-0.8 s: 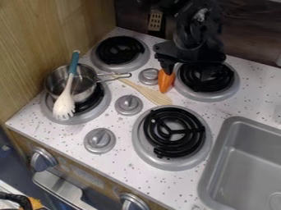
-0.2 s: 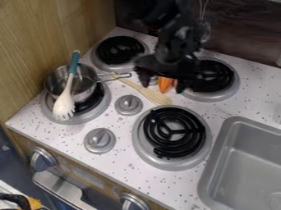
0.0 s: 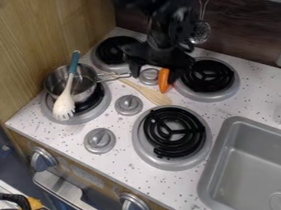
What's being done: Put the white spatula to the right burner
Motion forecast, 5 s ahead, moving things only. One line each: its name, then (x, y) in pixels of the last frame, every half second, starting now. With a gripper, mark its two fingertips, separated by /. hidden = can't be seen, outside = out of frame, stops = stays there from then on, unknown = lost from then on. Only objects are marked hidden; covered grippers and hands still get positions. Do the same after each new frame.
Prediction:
white spatula with teal handle: (68, 90) (68, 90) (68, 90) (68, 90) (68, 90) (68, 90) (68, 90) (67, 90) (64, 82) (119, 73) (160, 74)
black robot gripper: (135, 77)/(171, 83) (104, 60)/(137, 66) (69, 60)/(104, 62) (58, 64)/(90, 67) (58, 75)/(90, 76) (59, 83)/(85, 84) (62, 86)/(80, 86) (62, 87)/(75, 87) (59, 78)/(73, 79) (114, 70)/(128, 72) (156, 71)/(169, 74)

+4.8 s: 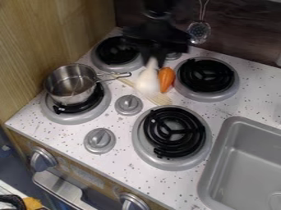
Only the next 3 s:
white spatula with teal handle: (151, 68) (172, 82) (184, 93) (184, 99) (184, 105) stops
black robot gripper: (146, 65)/(160, 68) (170, 81)/(183, 84) (184, 92)/(197, 96) (183, 98)/(196, 102) (178, 102)/(198, 107) (177, 92)/(208, 97) (171, 80)/(207, 83)

